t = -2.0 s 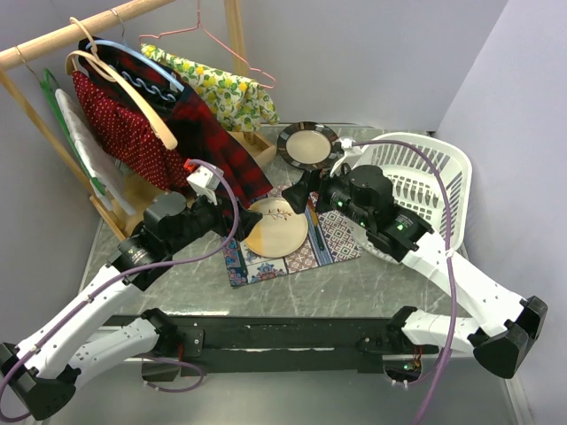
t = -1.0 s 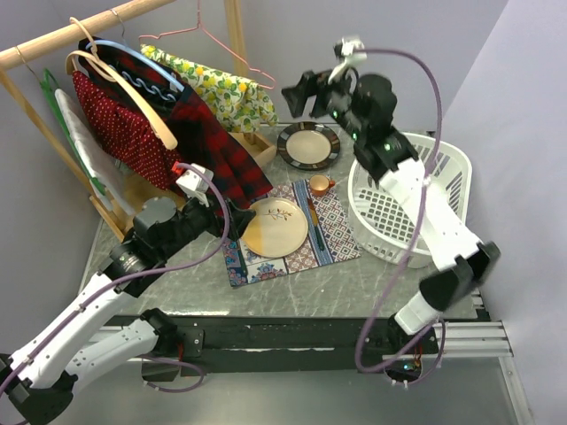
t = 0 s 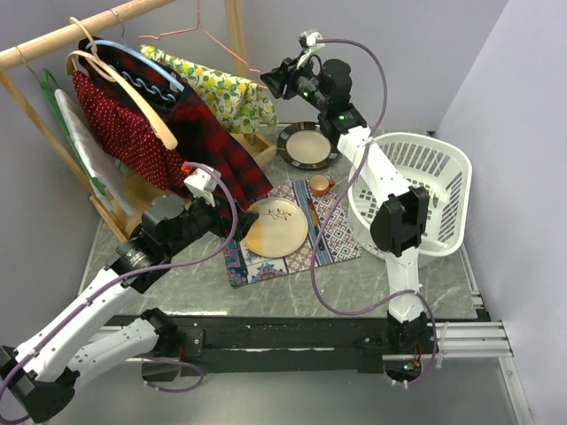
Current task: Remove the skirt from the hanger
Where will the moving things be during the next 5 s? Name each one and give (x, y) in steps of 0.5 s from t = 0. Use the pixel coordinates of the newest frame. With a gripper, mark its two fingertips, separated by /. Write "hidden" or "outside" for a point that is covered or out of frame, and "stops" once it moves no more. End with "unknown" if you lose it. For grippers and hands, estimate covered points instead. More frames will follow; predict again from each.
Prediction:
lemon-print skirt: (221, 94) (221, 94) (221, 94) (219, 93) (217, 92) (214, 90) (216, 87) (225, 92) (252, 117) (286, 168) (296, 203)
pink wire hanger: (206, 47) (206, 47) (205, 47) (204, 48) (202, 46) (198, 43) (200, 36) (207, 39) (234, 61) (272, 113) (291, 150)
robot's left gripper: (230, 201)/(257, 214) (231, 201)/(257, 214) (230, 200)/(257, 214) (230, 200)/(257, 214) (230, 200)/(257, 214) (230, 200)/(257, 213) (229, 200)/(256, 213) (226, 200)/(253, 214) (226, 192)/(254, 206) (220, 122)/(254, 133) (266, 120)/(293, 132)
robot's right gripper: (260, 77)/(270, 72) (255, 84)/(263, 80) (249, 83)/(256, 79) (247, 84)/(252, 81) (241, 86)/(241, 86) (236, 81)/(236, 81) (238, 66)/(238, 66) (249, 74)/(249, 74) (268, 83)/(268, 83) (314, 146)/(314, 146) (338, 183)/(338, 183)

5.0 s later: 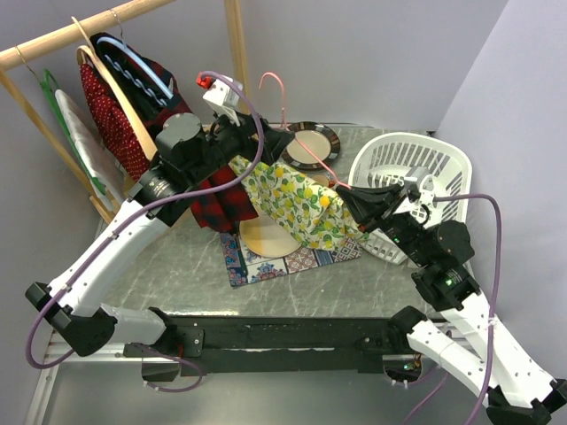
lemon-print skirt: (297, 205) (295, 218) (298, 214) (305, 187) (320, 177) (316, 177) (329, 176) (348, 169) (397, 195) (434, 192) (412, 162)
pink wire hanger: (292, 153) (285, 166) (292, 164) (303, 136) (321, 123) (325, 121) (312, 119) (300, 112) (289, 104) (276, 117) (275, 163)
robot's left gripper: (267, 122)/(293, 134) (280, 125)/(286, 129) (288, 128)/(288, 128) (286, 93)/(286, 93) (298, 82)/(298, 82) (295, 80)/(295, 80) (271, 73)/(271, 73) (265, 67)/(265, 67) (253, 59)/(253, 59) (254, 59)/(254, 59) (265, 100)/(265, 100)
robot's right gripper: (338, 185)/(338, 185) (331, 197)/(331, 197) (335, 197)/(358, 186) (355, 196)/(377, 197) (345, 177)/(366, 182) (349, 172)/(349, 172) (371, 178)/(371, 178) (414, 182)/(414, 182) (451, 173)/(451, 173) (480, 146)/(480, 146) (464, 123)/(464, 123)

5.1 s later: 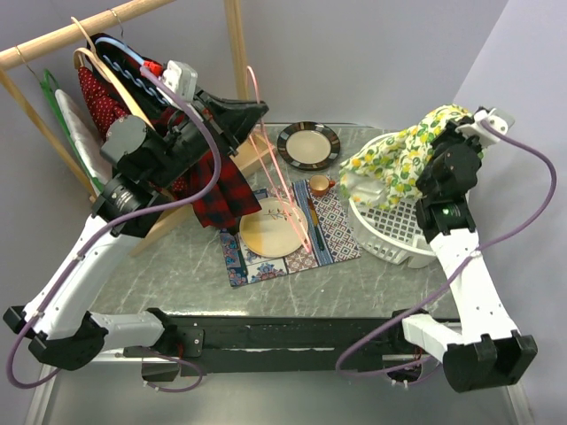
lemon-print skirt: (408, 158) (418, 165) (393, 197) stops
pink wire hanger: (276, 171) (273, 201) (272, 206) (271, 202) (271, 198) (276, 192) (299, 160) (268, 88) (236, 57) (210, 40) (200, 48)
robot's left gripper: (266, 105)/(266, 105) (275, 143)/(275, 143) (271, 153)/(271, 153) (263, 145)/(263, 145) (263, 146)/(263, 146) (261, 145)/(261, 145) (247, 141)/(279, 154) (225, 146)/(256, 165) (216, 153)/(247, 171) (221, 153)/(252, 170) (223, 153)/(254, 170)
robot's right gripper: (466, 120)/(466, 120) (430, 131)/(434, 133) (380, 146)/(406, 153) (319, 194)/(327, 187) (299, 223)/(306, 218) (309, 225)/(309, 225) (329, 202)/(329, 202) (304, 144)/(304, 144) (271, 106)/(271, 106) (246, 88)/(246, 88) (236, 93)/(236, 93)

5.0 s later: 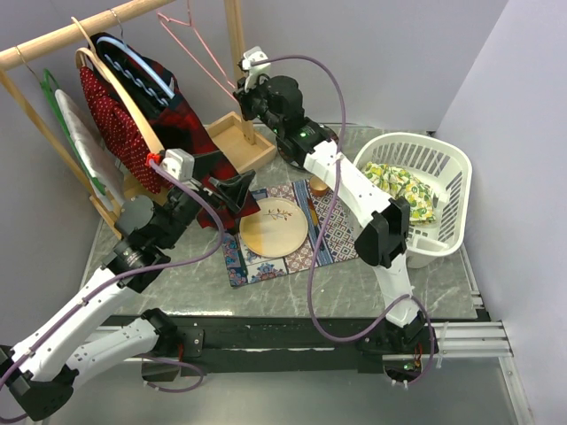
pink wire hanger: (199, 48) (206, 46) stops
red and black plaid skirt: (183, 138) (183, 138) (182, 139) (175, 141) (169, 144) (166, 149) (168, 149) (175, 147) stops
light blue plastic hanger: (135, 67) (135, 67) (135, 67) hidden hidden (128, 69) hidden hidden hidden hidden (146, 59)
green hanger with white garment: (87, 143) (87, 143) (87, 143) (85, 143) (83, 143) (79, 143) stops
robot's left gripper: (222, 153)/(253, 170) (223, 152)/(255, 168) (214, 140)/(250, 147) (180, 84)/(221, 77) (146, 87)/(176, 76) (158, 79)/(190, 73) (119, 70)/(154, 64) (144, 82)/(159, 80) (149, 76)/(153, 76) (147, 72)/(152, 71) (150, 70)/(154, 70)
robot's right gripper: (235, 92)/(235, 92) (251, 96)/(261, 92) (267, 118)/(296, 108) (292, 180)/(317, 168) (289, 183)/(313, 171) (279, 187)/(302, 174) (273, 188)/(298, 176) (273, 191)/(297, 176) (273, 190)/(297, 176) stops

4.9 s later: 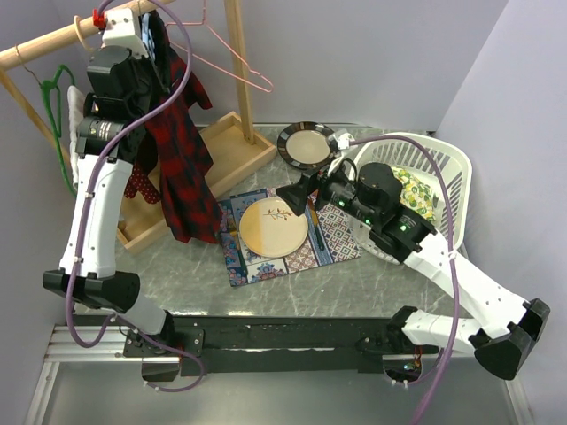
red and black plaid skirt: (178, 142) (174, 153) (179, 167) (188, 177) (195, 177) (220, 173) (277, 157) (374, 176) (394, 112) (391, 158) (395, 182)
light blue plastic hanger: (147, 58) (141, 68) (147, 89) (154, 103) (157, 110) (157, 125) (165, 156) (171, 165) (164, 147) (165, 138) (160, 133)
robot's left gripper: (151, 69)/(155, 69) (139, 81)/(144, 80) (142, 98)/(146, 97) (151, 115)/(155, 114) (151, 114)/(155, 112) (153, 116)/(156, 114) (151, 171)/(155, 172) (158, 179)/(161, 180) (153, 157)/(156, 157) (161, 143)/(165, 143) (158, 138)/(162, 137)
robot's right gripper: (277, 189)/(300, 174) (274, 194)/(296, 177) (229, 203)/(254, 185) (150, 212)/(184, 190) (184, 212)/(184, 212) (232, 208)/(232, 208) (295, 148)/(295, 148) (384, 78)/(384, 78) (448, 20)/(448, 20) (417, 100)/(417, 100) (415, 171)/(415, 171)

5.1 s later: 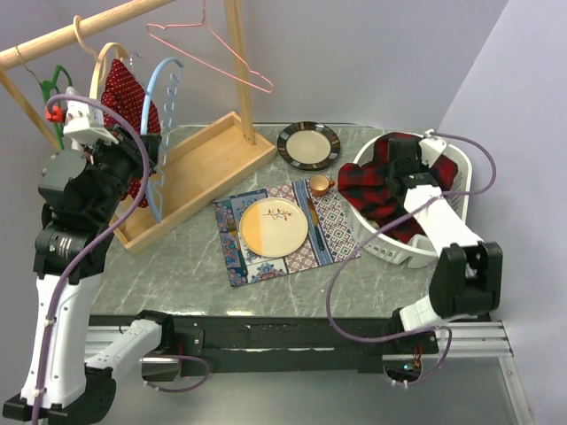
light blue plastic hanger: (159, 133) (160, 132) (163, 131) (165, 126) (170, 112) (159, 111) (148, 92) (152, 75) (158, 61) (161, 67) (163, 67)
robot's left gripper: (155, 135)/(159, 135) (155, 132)/(159, 131) (159, 130)/(163, 129) (161, 126)/(165, 125) (166, 109)/(170, 108) (159, 108)/(163, 107) (151, 91)/(155, 89) (147, 64)/(151, 62) (159, 60)/(163, 59) (161, 69)/(165, 68) (164, 71)/(175, 68)
robot's right gripper: (412, 177)/(412, 177) (415, 197)/(420, 201) (409, 172)/(429, 188) (381, 180)/(387, 185) (383, 195)/(394, 205) (397, 168)/(421, 188) (398, 167)/(424, 185) (398, 164)/(425, 182) (401, 158)/(429, 174) stops

